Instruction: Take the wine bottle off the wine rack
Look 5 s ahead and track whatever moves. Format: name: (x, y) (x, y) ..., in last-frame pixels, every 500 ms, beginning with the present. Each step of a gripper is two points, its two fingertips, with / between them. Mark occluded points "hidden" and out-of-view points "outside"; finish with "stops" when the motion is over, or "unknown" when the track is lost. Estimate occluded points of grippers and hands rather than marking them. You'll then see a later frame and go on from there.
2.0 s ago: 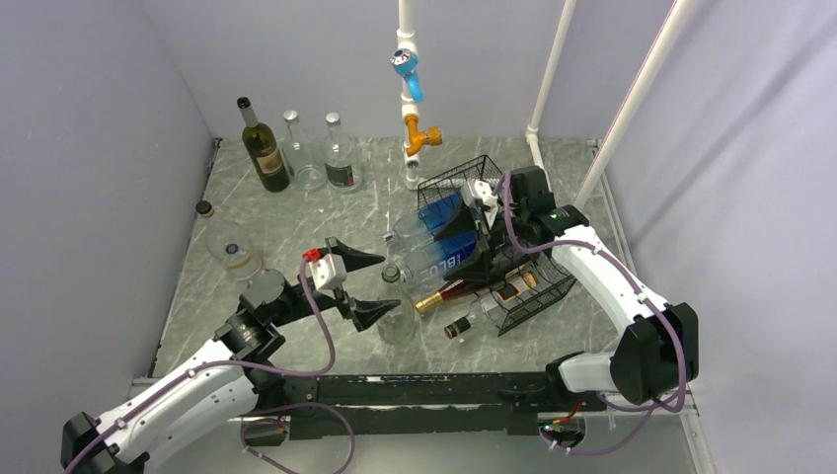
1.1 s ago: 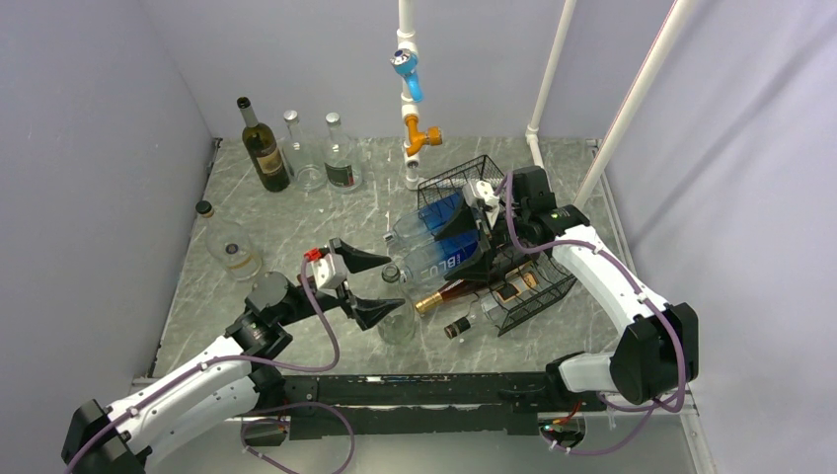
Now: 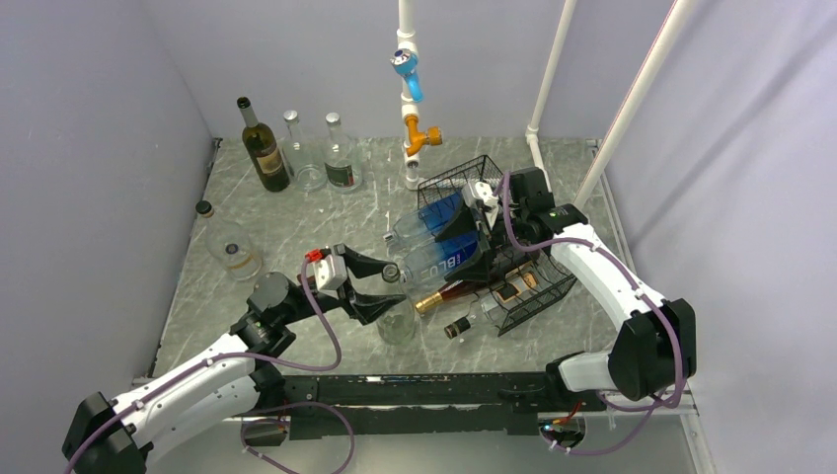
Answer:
tall clear glass bottle: (396, 312) (396, 312) (390, 299) (382, 283) (374, 267) (364, 243) (360, 213) (366, 183) (373, 170) (375, 162) (374, 158)
robot's left gripper: (396, 266)/(405, 295) (400, 277)/(403, 286) (396, 273)/(400, 284) (383, 248)/(391, 258) (376, 221)/(385, 231) (362, 196)/(372, 203) (357, 164)/(367, 170) (363, 133)/(374, 138) (371, 122)/(381, 127) (376, 113)/(386, 116) (375, 111)/(385, 114)

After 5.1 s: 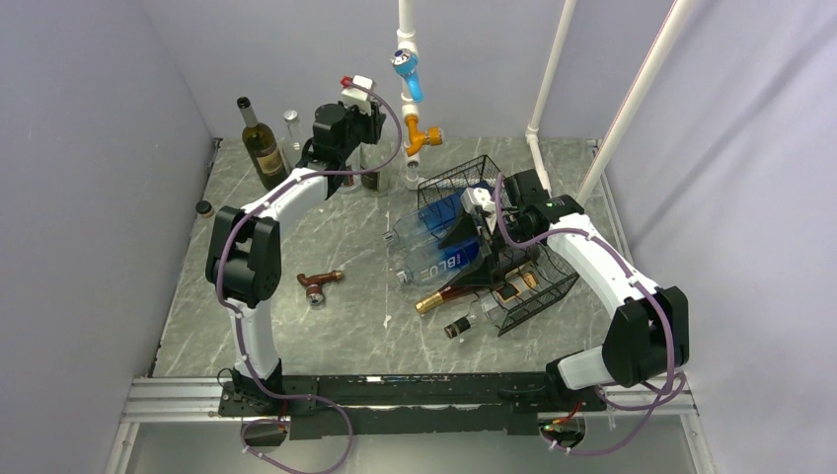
robot's left gripper: (374, 110)/(384, 114) (370, 103)/(385, 109) (356, 77)/(385, 87) (340, 80)/(377, 93) (334, 120)/(371, 138) (337, 174)/(369, 192) (334, 199)/(364, 221) (333, 205)/(363, 228) (353, 216)/(375, 239) (374, 257)/(390, 272) (403, 291)/(420, 303)
robot's right gripper: (449, 283)/(439, 248) (449, 283)/(439, 247) (449, 283)/(439, 247) (451, 281)/(441, 245) (452, 280)/(442, 244) (453, 278)/(444, 242) (457, 285)/(446, 248) (462, 291)/(450, 253) (466, 297)/(454, 258) stops

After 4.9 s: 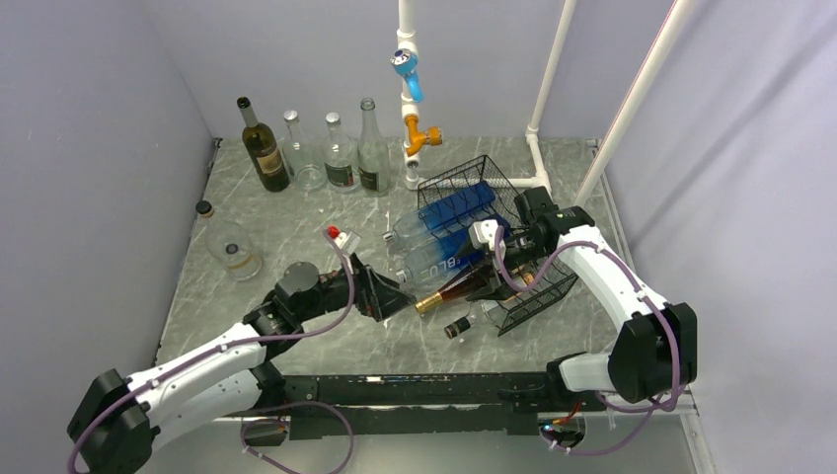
robot's left gripper: (398, 284)/(414, 297) (419, 311)/(439, 325) (431, 320)/(452, 336) (440, 320)/(461, 336) (447, 317)/(466, 332) (446, 316)/(466, 330) (445, 322)/(464, 334) (452, 324)/(468, 334) (455, 327)/(468, 335) stops

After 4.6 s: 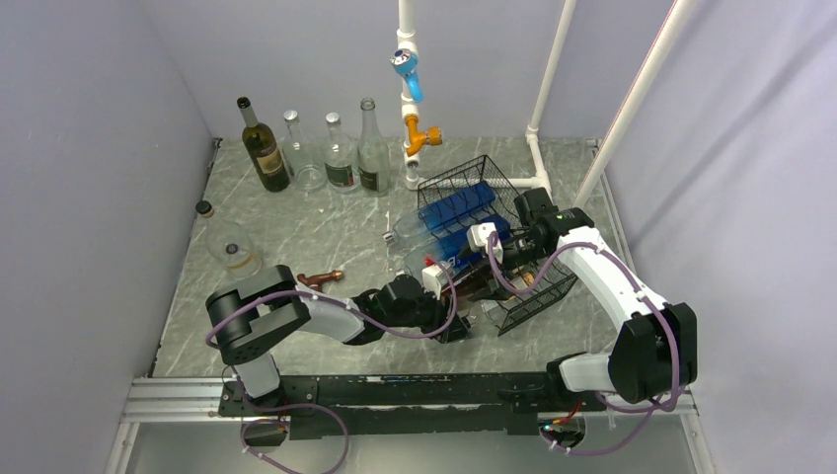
square clear bottle with black cap: (502, 299) (502, 299) (502, 299) (490, 306) (479, 313) (465, 323) (453, 329) (445, 333) stops
robot's left gripper: (459, 327)/(471, 334) (461, 329)/(468, 334) (462, 330)/(468, 335) (451, 335)/(457, 339) (433, 341)/(439, 347) (418, 349)/(424, 356) (403, 359)/(408, 365) (395, 360)/(400, 366) (391, 360)/(395, 365) stops
robot's right gripper: (469, 299)/(458, 259) (469, 299)/(458, 259) (469, 299)/(458, 260) (469, 299)/(458, 260) (469, 299)/(457, 260) (468, 301)/(456, 262) (458, 319)/(440, 281) (447, 342)/(424, 306) (438, 355)/(412, 321) (433, 358)/(408, 324) (428, 359)/(406, 327)

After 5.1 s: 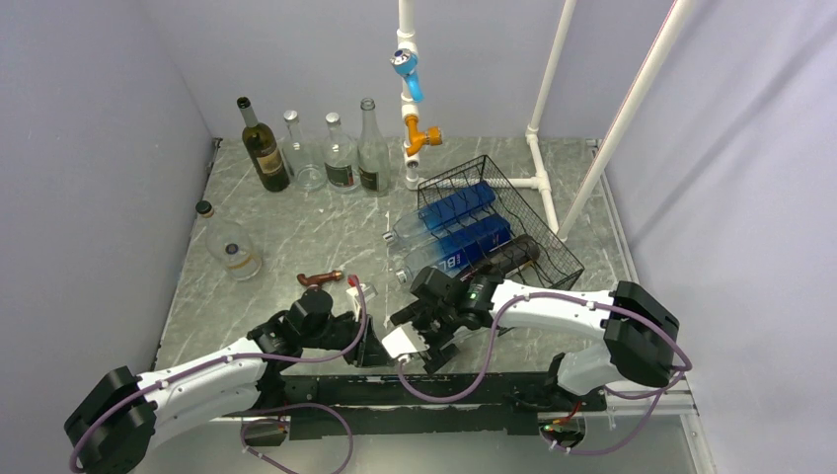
square clear bottle with black cap: (439, 334) (439, 334) (441, 333) (445, 326) (446, 318) (445, 314) (441, 311) stops
robot's left gripper: (389, 357)/(393, 361) (387, 356)/(392, 361) (383, 345)/(393, 359) (370, 312)/(385, 335) (363, 287)/(381, 311) (368, 278)/(385, 301) (369, 273)/(386, 292) (383, 276)/(402, 293) (393, 265)/(412, 278) (403, 264)/(418, 274) (411, 265)/(418, 270)
robot's right gripper: (428, 358)/(406, 328) (422, 355)/(406, 329) (426, 353)/(410, 327) (430, 349)/(416, 323) (429, 340)/(417, 313) (423, 330)/(414, 303) (418, 318)/(413, 292) (415, 311)/(410, 286) stops

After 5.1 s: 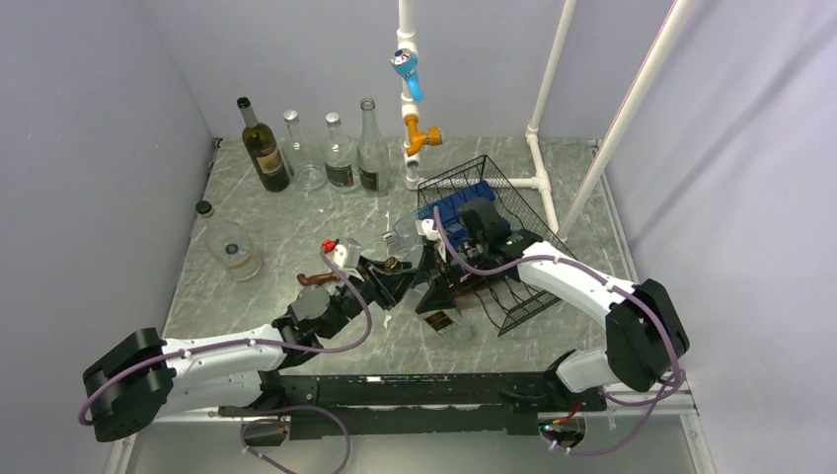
square clear bottle with black cap: (435, 308) (432, 309) (420, 313) (408, 319) (394, 317) (383, 303) (370, 279) (354, 251) (331, 225) (303, 205) (277, 189)
robot's left gripper: (412, 264)/(419, 269) (417, 267)/(424, 274) (414, 273)/(421, 281) (405, 277)/(411, 286) (392, 277)/(399, 286) (378, 261)/(387, 271) (371, 240)/(381, 249) (353, 209)/(364, 216) (329, 182)/(340, 188) (289, 159)/(301, 162) (257, 146)/(270, 146)
robot's right gripper: (415, 310)/(410, 286) (421, 317)/(411, 287) (433, 323)/(418, 287) (440, 320)/(425, 283) (441, 317)/(427, 280) stops

